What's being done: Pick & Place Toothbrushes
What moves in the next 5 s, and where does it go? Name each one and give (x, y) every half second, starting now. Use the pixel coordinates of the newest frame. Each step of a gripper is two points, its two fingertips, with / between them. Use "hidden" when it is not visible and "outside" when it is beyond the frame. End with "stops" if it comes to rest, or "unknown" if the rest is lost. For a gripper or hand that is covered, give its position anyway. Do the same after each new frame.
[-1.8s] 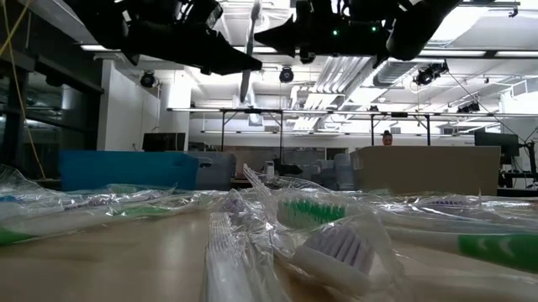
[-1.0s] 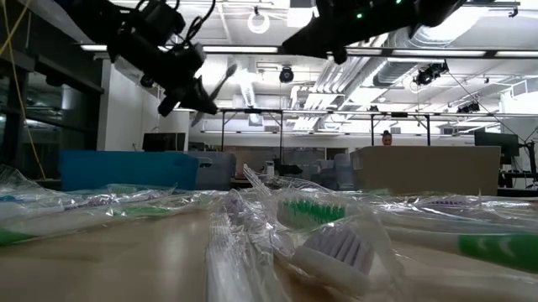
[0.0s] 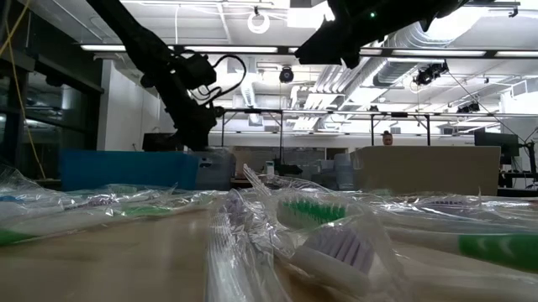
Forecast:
wrapped blue toothbrush: hidden hidden hidden hidden hidden hidden hidden hidden (455, 93) (420, 71) (405, 82)
robot's left gripper: (206, 158)/(205, 159) (210, 155)/(199, 163) (206, 130)/(197, 136) (213, 109)/(204, 115) (212, 110)/(203, 115) (207, 113)/(198, 117) (207, 113)/(197, 118) (206, 114)/(197, 118) (220, 104)/(212, 110) (222, 98)/(216, 105) (209, 103)/(206, 110)
robot's right gripper: (296, 56)/(300, 62) (296, 56)/(300, 62) (325, 75)/(328, 81) (401, 102)/(409, 114) (435, 105)/(449, 118) (450, 177)/(470, 182) (462, 214)/(478, 214) (477, 188)/(479, 189) (412, 75)/(413, 76) (404, 53)/(404, 53) (416, 64)/(417, 64)

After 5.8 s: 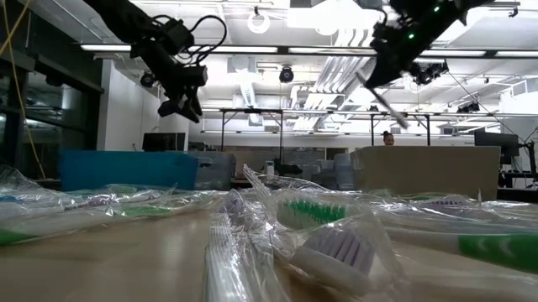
wrapped blue toothbrush: (382, 101) (353, 124) (348, 141) hidden hidden hidden hidden hidden hidden hidden hidden
robot's right gripper: (365, 89)/(366, 89) (336, 117)/(337, 117) (340, 136)/(341, 137) (345, 145)/(347, 145) (348, 143)/(354, 144) (375, 108)/(379, 112) (403, 113)/(402, 118) (408, 115)/(401, 117) (424, 183)/(415, 177) (429, 202)/(418, 194) (423, 203)/(415, 197)

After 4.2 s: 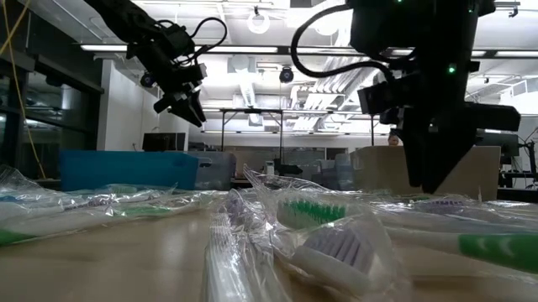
wrapped green toothbrush: (425, 200) (425, 200) (425, 200) (377, 154) (329, 109) (286, 73) (250, 51) (254, 50) (255, 49) (255, 46) (257, 44)
robot's left gripper: (203, 122)/(199, 126) (203, 122)/(199, 126) (203, 122)/(199, 126) (203, 122)/(199, 126) (215, 113)/(210, 116) (230, 84)/(224, 86) (252, 48)/(246, 50) (253, 47)/(247, 48) (254, 42)/(248, 43) (259, 32)/(253, 33) (261, 34)/(259, 35)
robot's right gripper: (427, 191)/(417, 184) (427, 204)/(417, 196) (422, 202)/(418, 199) (435, 187)/(434, 187) (359, 113)/(359, 113) (286, 65)/(286, 64) (258, 54)/(258, 54) (260, 55)/(260, 55) (261, 54)/(261, 54) (259, 50)/(259, 50) (258, 49)/(258, 49)

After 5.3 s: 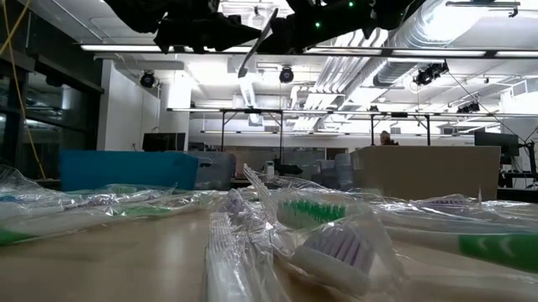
wrapped green toothbrush: (258, 43) (257, 48) (244, 75) (219, 116) (214, 149) (209, 150) hidden hidden hidden hidden hidden
robot's left gripper: (260, 35)/(260, 35) (259, 37)/(259, 37) (243, 74)/(243, 74) (223, 114)/(223, 114) (215, 146)/(215, 146) (210, 150)/(210, 150) (212, 156)/(207, 158) (218, 140)/(208, 145) (218, 127)/(211, 131) stops
robot's right gripper: (257, 48)/(257, 48) (260, 51)/(260, 51) (271, 58)/(278, 56) (281, 63)/(289, 60) (282, 66)/(290, 62) (282, 66)/(290, 63) (282, 64)/(291, 61) (285, 86)/(289, 85) (297, 136)/(295, 136) (305, 180)/(300, 178) (309, 185)/(304, 182)

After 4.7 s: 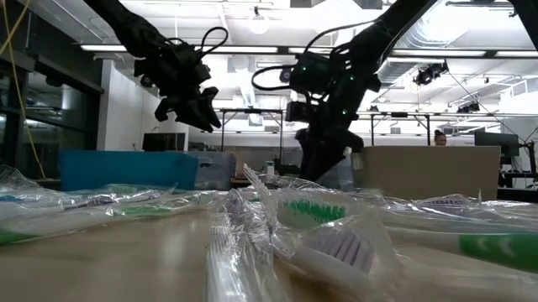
wrapped red toothbrush: hidden hidden hidden hidden hidden (314, 79) (283, 63) (266, 53) (261, 33) (260, 23) (255, 37)
robot's left gripper: (218, 128)/(211, 131) (218, 128)/(211, 131) (218, 128)/(211, 131) (218, 128)/(211, 132) (218, 129)/(211, 133) (221, 127)/(214, 131) (245, 97)/(239, 101) (263, 76)/(258, 80) (274, 48)/(268, 51) (278, 36)/(274, 38) (274, 58)/(273, 58)
robot's right gripper: (307, 183)/(302, 181) (305, 186)/(299, 182) (291, 197)/(285, 192) (284, 191)/(284, 191) (301, 110)/(301, 110) (316, 79)/(316, 79) (280, 57)/(280, 57) (264, 42)/(264, 42) (259, 17)/(259, 17) (257, 9)/(257, 9) (260, 11)/(259, 12)

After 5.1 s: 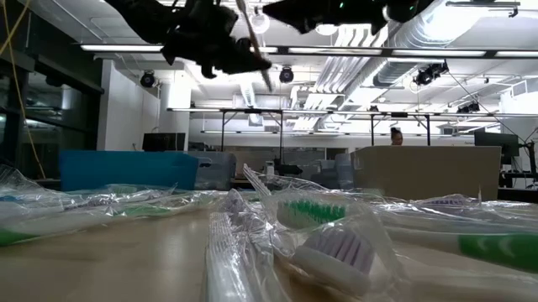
wrapped red toothbrush: (254, 40) (210, 82) (167, 115) (140, 138) (139, 143) hidden hidden hidden hidden hidden hidden
wrapped red toothbrush: hidden hidden hidden hidden hidden hidden hidden hidden hidden (420, 204) (372, 165)
robot's left gripper: (268, 69)/(267, 70) (190, 119)/(189, 119) (141, 140)/(139, 141) (118, 157)/(116, 157) (124, 157)/(118, 158) (124, 157)/(118, 158) (126, 157)/(120, 158) (131, 156)/(125, 158) (134, 156)/(128, 158) (137, 156)/(131, 158) (143, 155)/(138, 157)
robot's right gripper: (265, 8)/(264, 10) (295, 27)/(299, 30) (302, 41)/(306, 45) (303, 40)/(306, 46) (311, 52)/(313, 58) (327, 67)/(324, 78) (376, 114)/(372, 124) (416, 168)/(411, 171) (425, 209)/(422, 204) (421, 221)/(420, 218) (374, 170)/(374, 170)

